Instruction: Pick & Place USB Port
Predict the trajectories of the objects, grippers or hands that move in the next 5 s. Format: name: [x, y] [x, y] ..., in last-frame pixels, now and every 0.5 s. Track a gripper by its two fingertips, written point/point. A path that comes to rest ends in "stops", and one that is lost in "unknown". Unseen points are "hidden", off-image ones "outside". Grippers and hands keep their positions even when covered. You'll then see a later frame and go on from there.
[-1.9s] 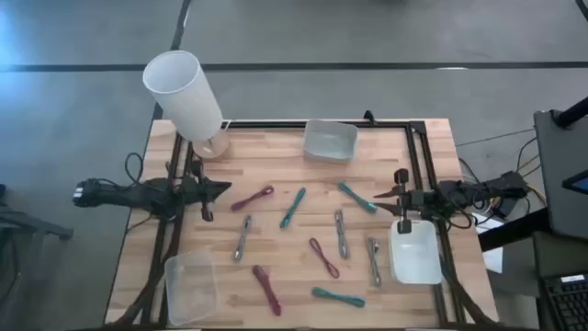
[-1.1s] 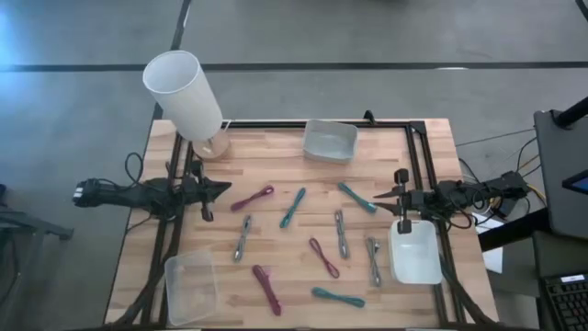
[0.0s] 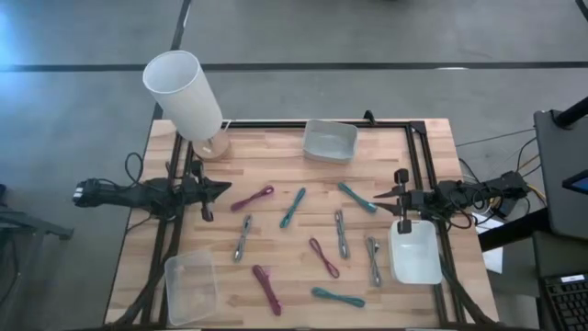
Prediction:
robot's right gripper: [373, 203]/[373, 198] [373, 203]/[373, 199] [373, 204]/[373, 198] [373, 203]/[373, 199] [373, 204]/[373, 198] [373, 203]/[373, 199] [373, 204]/[373, 198] [373, 203]/[373, 199] [375, 201]/[375, 196] [382, 194]/[381, 190] [372, 193]/[372, 184]

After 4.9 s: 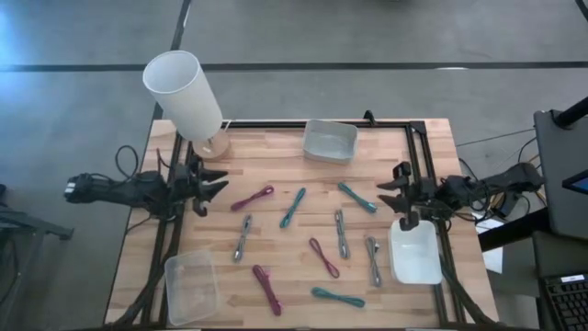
magenta coiled cable: [253, 198] [253, 198] [253, 198] [253, 198] [253, 198] [253, 198] [257, 195] [264, 193] [259, 213] [223, 250] [195, 275]
robot's left gripper: [231, 175]/[233, 184] [246, 177]/[248, 187] [256, 186]/[259, 195] [258, 189]/[261, 197] [254, 190]/[259, 197] [253, 192]/[257, 198] [256, 194]/[257, 195] [266, 191]/[266, 191] [263, 212]/[263, 212] [236, 258]/[236, 258] [191, 276]/[191, 276]
robot's right gripper: [376, 195]/[375, 186] [354, 199]/[354, 188] [341, 202]/[343, 192] [334, 204]/[336, 195] [332, 199]/[335, 190] stops

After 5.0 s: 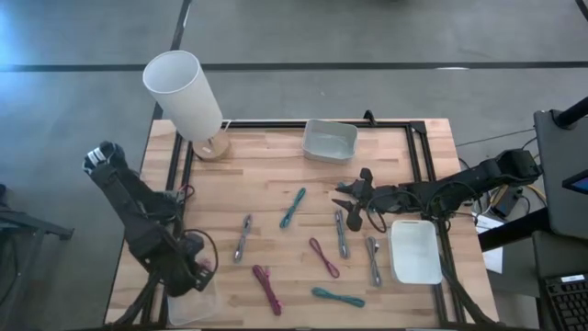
magenta coiled cable: [267, 290] [267, 290] [267, 290] [267, 290] [267, 290] [267, 290] [268, 289] [271, 285] [274, 281] [263, 257] [227, 259]
robot's left gripper: [191, 276]/[191, 276] [194, 267]/[196, 268] [195, 271]/[200, 273] [206, 264]/[211, 267] [241, 250]/[243, 257] [261, 264]/[260, 273] [265, 276]/[260, 287] [264, 280]/[260, 286] [265, 279]/[265, 279] [253, 261]/[253, 261] [216, 270]/[216, 270]

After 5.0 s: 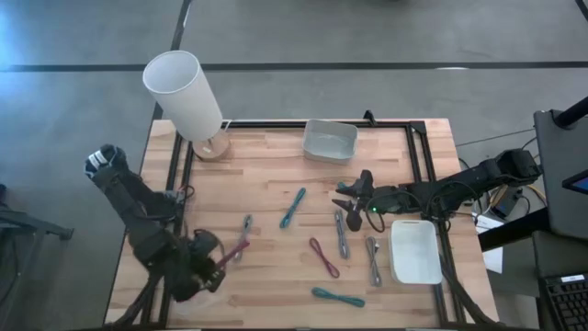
magenta coiled cable: [227, 259] [203, 272] [198, 270] [207, 272] stops
robot's left gripper: [216, 270]/[216, 270] [184, 291]/[184, 291] [180, 276]/[180, 276] [198, 285]/[199, 285] [201, 289]/[205, 290] [206, 293]/[210, 295] [229, 257]/[232, 260] [243, 235]/[245, 240] [255, 211]/[258, 219] [279, 204]/[285, 212] [286, 206]/[291, 214]
robot's right gripper: [332, 200]/[335, 191] [332, 200]/[335, 191] [332, 200]/[335, 191] [332, 200]/[335, 191] [332, 200]/[335, 191] [332, 200]/[335, 191] [332, 200]/[335, 192] [333, 211]/[335, 203] stops

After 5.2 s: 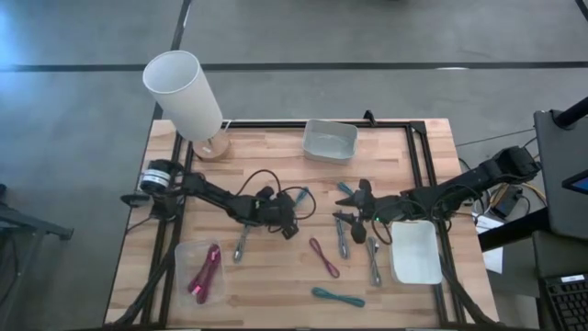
teal coiled cable: [294, 206] [296, 190] [297, 178] [300, 182] [303, 187] [306, 189] [306, 190] [307, 191] [313, 192] hidden [338, 145]
robot's left gripper: [288, 207]/[291, 212] [294, 199]/[294, 200] [294, 184]/[295, 185] [301, 192]/[301, 194] [300, 193]/[300, 194] [300, 191]/[300, 192] [300, 191]/[300, 193] [299, 192]/[300, 196] stops
robot's right gripper: [333, 214]/[335, 203] [327, 206]/[329, 195] [324, 195]/[325, 184] [323, 192]/[324, 181] [304, 193]/[304, 181] [307, 192]/[307, 184] [307, 189]/[307, 188] [308, 191]/[308, 191] [313, 194]/[313, 194] [338, 159]/[338, 159] [341, 135]/[341, 134]

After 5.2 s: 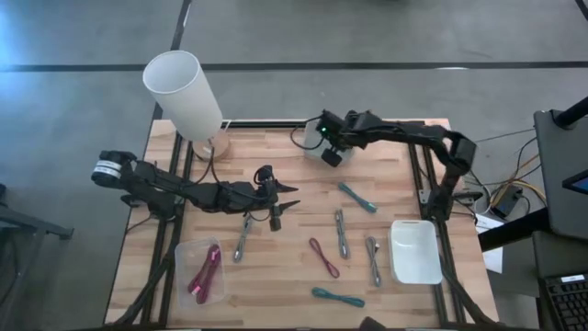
teal coiled cable: [357, 198] [357, 198] [357, 198] [357, 198] [357, 198] [357, 198] [357, 198] [356, 196] [356, 196] [344, 182] [328, 163]
robot's left gripper: [297, 189]/[299, 199] [297, 189]/[299, 200] [296, 190]/[299, 200] [296, 190]/[299, 200] [296, 190]/[298, 200] [285, 194]/[287, 203] [279, 199]/[279, 209] stops
robot's right gripper: [337, 141]/[337, 141] [329, 146]/[329, 146] [326, 147]/[326, 147] [325, 149]/[327, 144] [331, 158]/[333, 152] [344, 189]/[347, 183] [349, 198]/[352, 193] [347, 195]/[351, 190] [349, 192]/[349, 192] [342, 190]/[342, 190] [320, 161]/[320, 161]

